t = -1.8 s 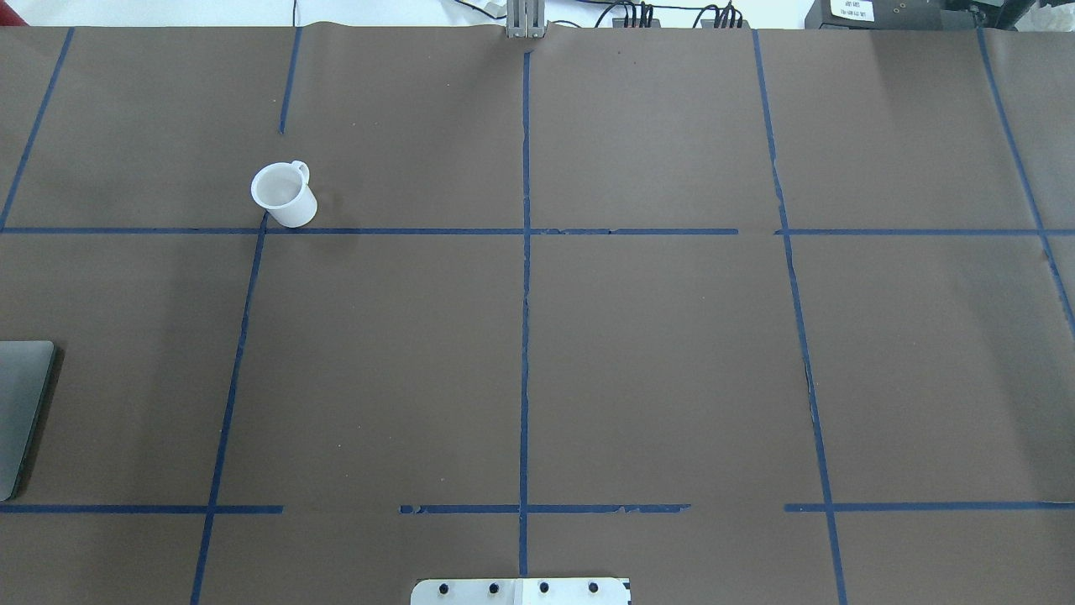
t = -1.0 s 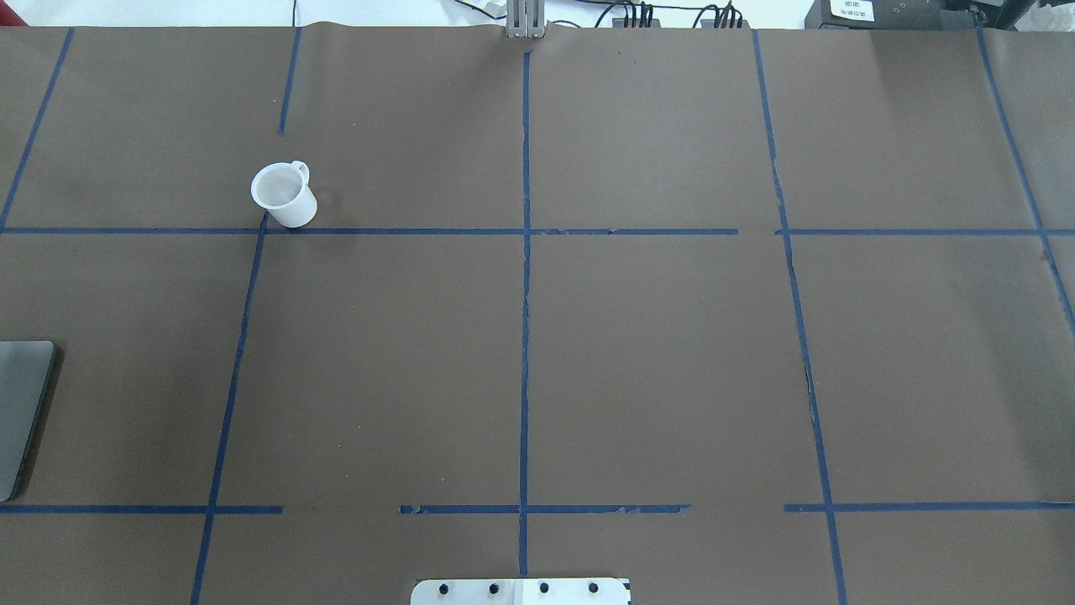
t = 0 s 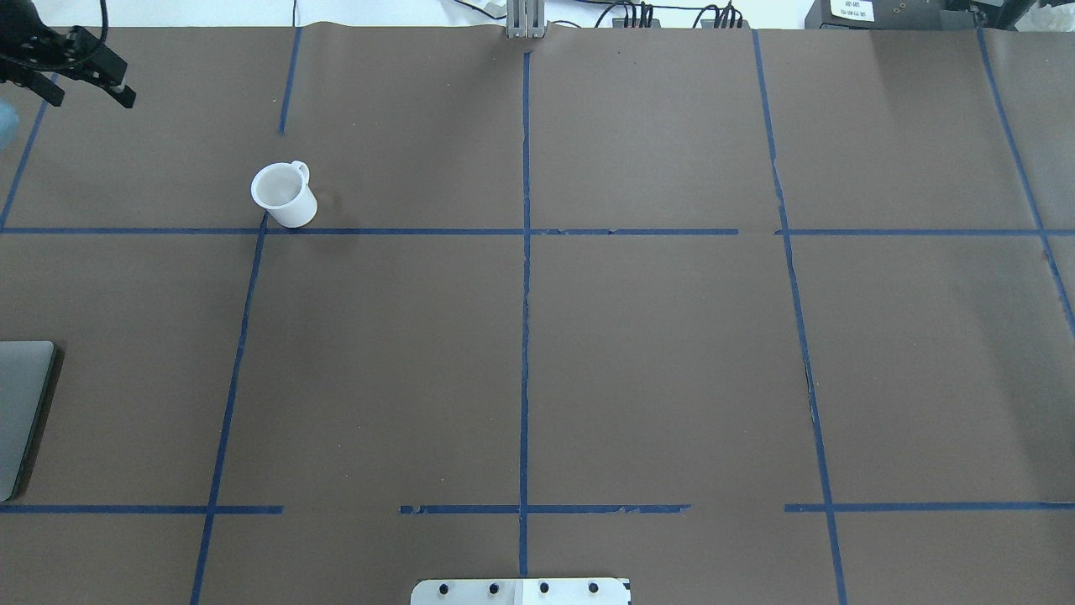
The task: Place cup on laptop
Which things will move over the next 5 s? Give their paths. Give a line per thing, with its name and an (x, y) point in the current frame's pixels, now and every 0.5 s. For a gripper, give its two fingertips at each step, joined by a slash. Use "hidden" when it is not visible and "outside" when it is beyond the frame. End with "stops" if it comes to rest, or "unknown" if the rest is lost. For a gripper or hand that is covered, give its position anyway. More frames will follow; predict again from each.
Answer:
white cup: (286, 195) (286, 195) (286, 195) (286, 195) (285, 195) (282, 197) (261, 180) (177, 165) (34, 236) hidden hidden
robot's left gripper: (65, 104)/(129, 104) (181, 126)/(243, 127) (236, 131)/(293, 134) (264, 160)/(317, 165) (278, 182)/(323, 187) (299, 190)/(313, 192) (288, 168)/(297, 169) (201, 140)/(211, 141) (53, 207)/(64, 208) outside outside

